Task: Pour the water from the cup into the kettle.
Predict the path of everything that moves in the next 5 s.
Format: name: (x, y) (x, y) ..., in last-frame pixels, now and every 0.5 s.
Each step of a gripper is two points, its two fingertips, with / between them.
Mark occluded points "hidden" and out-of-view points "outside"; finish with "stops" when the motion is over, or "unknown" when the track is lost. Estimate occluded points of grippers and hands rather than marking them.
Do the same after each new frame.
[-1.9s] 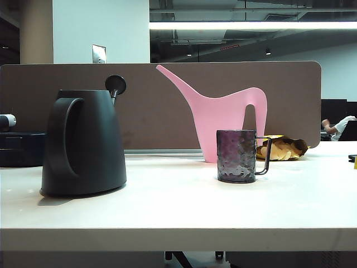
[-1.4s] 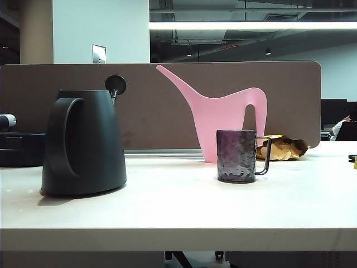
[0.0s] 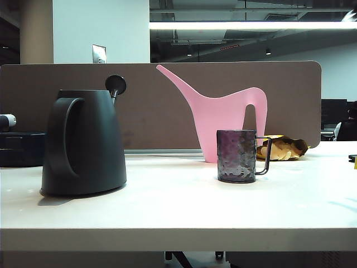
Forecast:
textured gray glass cup: (240, 156) (240, 156) (240, 156) (240, 156) (240, 156) (242, 152) (245, 123) (232, 27) (175, 25) (126, 60) (120, 61)
robot's right gripper: (349, 15)/outside (286, 78)/(316, 86) (266, 145)/(293, 152) (265, 150)/(292, 156) (260, 148)/(281, 153) (265, 149)/(268, 149) (265, 122)/(266, 122) (252, 25)/(253, 26) (190, 14)/(191, 14) (139, 40)/(140, 40) (124, 35)/(125, 34)

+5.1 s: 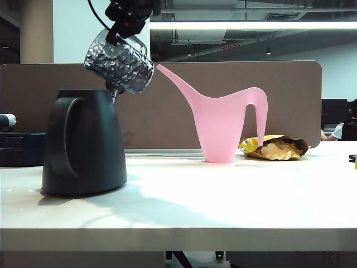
textured gray glass cup: (119, 61) (113, 66) (109, 67) (106, 66) (104, 66) (104, 66) (115, 56) (136, 31) (194, 30) (234, 49) (248, 85)
robot's right gripper: (123, 36)/(123, 35) (106, 41)/(106, 39) (98, 43)/(98, 41) (90, 41)/(89, 40) (91, 42)/(91, 40) (91, 41)/(91, 40) (109, 37)/(109, 35) (136, 1)/outside (220, 2)/(221, 2) (249, 32)/(251, 31) (271, 86)/(273, 86)

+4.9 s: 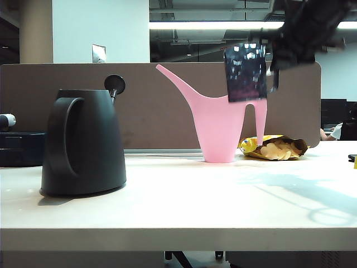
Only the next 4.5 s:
textured gray glass cup: (249, 73) (246, 119) (244, 150) (239, 157) stops
robot's right gripper: (269, 68)/(271, 69) (271, 114)/(273, 114) (267, 143)/(269, 143) (266, 149)/(271, 150) (264, 151)/(278, 153) (268, 147)/(282, 149) (282, 127)/(286, 128) (312, 53)/(313, 53) outside outside

